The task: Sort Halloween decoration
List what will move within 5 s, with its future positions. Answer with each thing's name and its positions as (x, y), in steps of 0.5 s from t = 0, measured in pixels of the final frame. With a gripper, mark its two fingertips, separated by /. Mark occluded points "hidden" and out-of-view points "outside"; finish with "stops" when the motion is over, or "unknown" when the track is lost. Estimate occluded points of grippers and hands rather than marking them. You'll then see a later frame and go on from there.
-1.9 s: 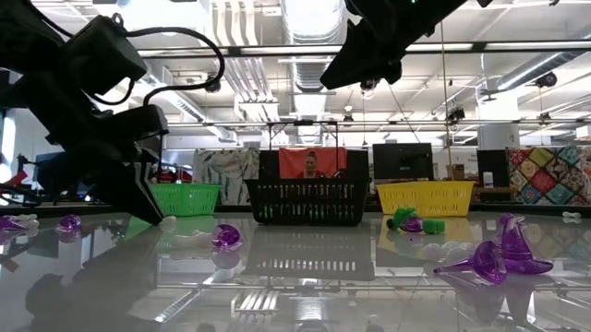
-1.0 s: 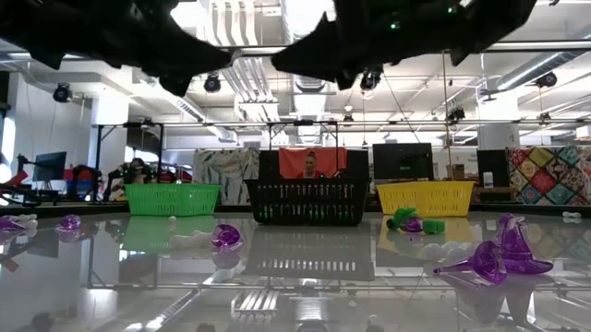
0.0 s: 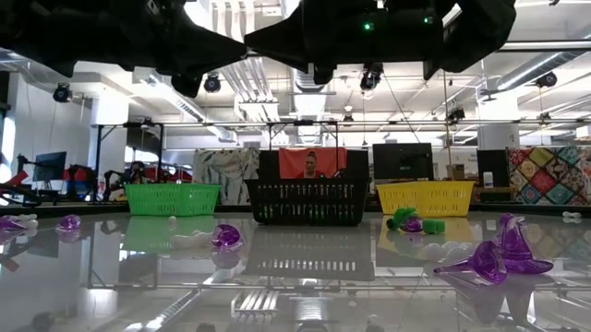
small white bone: (251, 49) (311, 93) (371, 137) (411, 166) hidden hidden hidden hidden hidden hidden hidden
purple witch hat: (69, 223) (69, 223) (69, 223) (69, 223) (69, 223) (69, 223) (69, 223) (69, 223) (69, 223) (78, 214) (99, 192)
robot's left gripper: (245, 52)/(245, 52) (245, 59)/(244, 56) (238, 83)/(235, 74) (234, 93)/(233, 86) (234, 95)/(232, 87) (142, 142)/(134, 137) (76, 163)/(57, 162) (62, 206)/(37, 209) (70, 227)/(47, 234) (66, 227)/(58, 230) (81, 213)/(81, 213)
robot's right gripper: (246, 44)/(248, 46) (247, 46)/(247, 46) (307, 102)/(307, 102) (417, 162)/(418, 162) (413, 163)/(422, 162) (409, 161)/(419, 160) stops

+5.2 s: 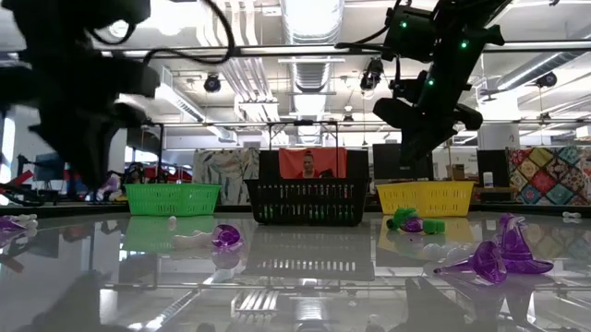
purple witch hat: (108, 184) (167, 143) (162, 166) hidden hidden hidden hidden hidden hidden hidden hidden
green witch finger: (428, 226) (428, 226) (428, 226) (428, 226) (428, 226) (428, 226) (428, 226) (428, 226) (428, 226) (414, 206) (372, 153)
green witch finger: (401, 219) (401, 219) (401, 219) (401, 219) (401, 219) (401, 219) (401, 219) (401, 219) (402, 219) (413, 223) (414, 224)
robot's left gripper: (99, 186)/(99, 186) (172, 141)/(172, 141) (161, 171)/(161, 171) (165, 163)/(165, 163) (207, 101)/(207, 101) (217, 67)/(217, 67) (218, 71)/(218, 71) stops
robot's right gripper: (405, 161)/(415, 160) (404, 161)/(414, 160) (404, 161)/(413, 161) (401, 159)/(411, 159) (378, 123)/(385, 129) (425, 110)/(417, 118) (439, 178)/(426, 177) (447, 214)/(426, 208) (446, 238)/(431, 233) (450, 228)/(449, 228) (411, 155)/(411, 155)

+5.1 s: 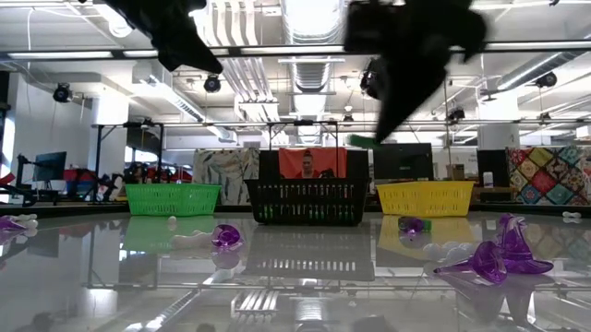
green witch finger: (364, 142) (302, 156) (295, 159) hidden hidden hidden hidden hidden hidden hidden hidden
small white bone: (173, 219) (173, 219) (173, 219) (173, 219) (173, 219) (173, 219) (173, 219) (176, 220) (176, 221) (218, 140) (271, 44)
robot's left gripper: (220, 71)/(220, 71) (221, 68)/(221, 68) (221, 69)/(221, 69) (219, 73)/(219, 73) (189, 112)/(189, 112) (175, 161)/(164, 160) (172, 207)/(162, 211) (177, 219)/(167, 223) (170, 221)/(169, 222) (212, 143)/(212, 143) (271, 40)/(271, 40)
robot's right gripper: (374, 144)/(374, 144) (309, 159)/(309, 159) (304, 160)/(306, 161) (299, 154)/(305, 157) (309, 135)/(314, 139) (328, 102)/(330, 111) (357, 115)/(359, 123) (373, 129)/(375, 136) (369, 126)/(371, 133) (313, 80)/(313, 90) (299, 3)/(300, 12)

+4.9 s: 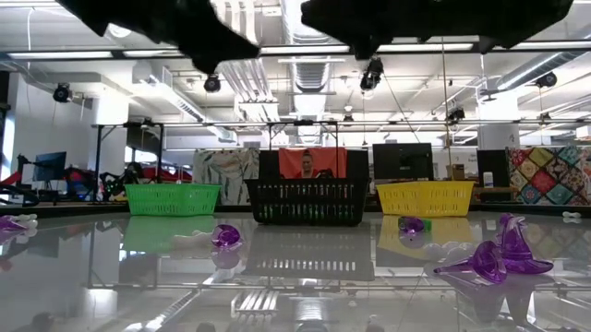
small white bone: (263, 49) (303, 26) (307, 23) (308, 21) (307, 21) (307, 19) (322, 30) (394, 123) hidden hidden hidden
robot's left gripper: (258, 53)/(258, 53) (298, 25)/(298, 25) (303, 25)/(303, 25) (303, 20)/(303, 20) (303, 24)/(303, 24) (303, 27)/(303, 20) (292, 63)/(294, 57) (259, 59)/(259, 52) (254, 61)/(255, 54) stops
robot's right gripper: (300, 10)/(301, 19) outside/(300, 7) (299, 6)/(302, 14) (300, 12)/(300, 14) (300, 16)/(300, 16) (301, 13)/(301, 13) (313, 12)/(313, 12) (420, 145)/(421, 145) (423, 158)/(427, 158) (410, 159)/(422, 161) (425, 161)/(435, 170)

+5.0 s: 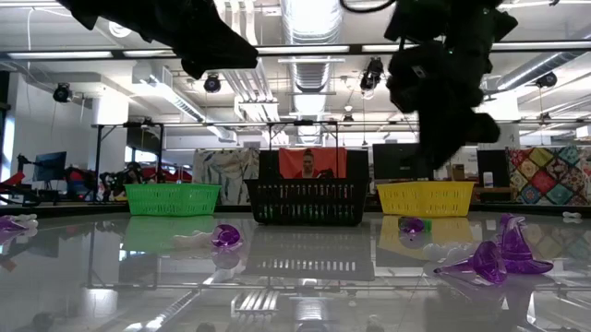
purple witch hat: (507, 223) (507, 223) (507, 223) (506, 222) (488, 188) (336, 65) (271, 84) (221, 110) (194, 137) hidden hidden
robot's left gripper: (255, 64)/(255, 57) (251, 72)/(251, 66) (251, 72)/(251, 66) (251, 72)/(251, 66) (250, 69)/(250, 62) (234, 36)/(233, 27) outside outside outside outside (177, 44)/(176, 32)
robot's right gripper: (425, 161)/(435, 170) (518, 196)/(523, 192) (504, 225)/(511, 221) (507, 225)/(508, 225) (482, 185)/(482, 185) (335, 65)/(335, 65) (272, 75)/(272, 75) (221, 103)/(222, 104) (196, 133)/(196, 133) (184, 146)/(194, 149) (222, 103)/(230, 106)

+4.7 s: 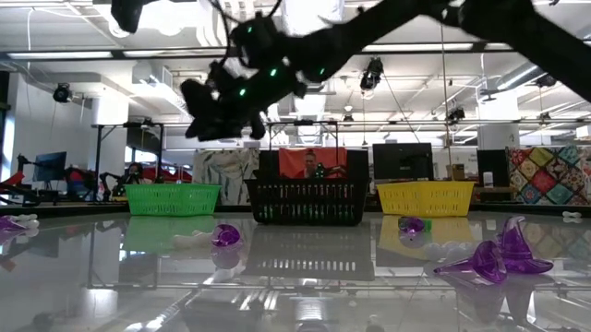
robot's left gripper: outside (162, 87)/(163, 76) (75, 157)/(74, 147) (7, 194)/outside (18, 210)/(3, 212) (7, 229)/outside (16, 212)/(14, 212) (20, 190)/(16, 189) (4, 206)/outside outside outside
robot's right gripper: (191, 132)/(200, 135) (249, 81)/(254, 85) (298, 56)/(303, 60) (303, 66)/(307, 70) stops

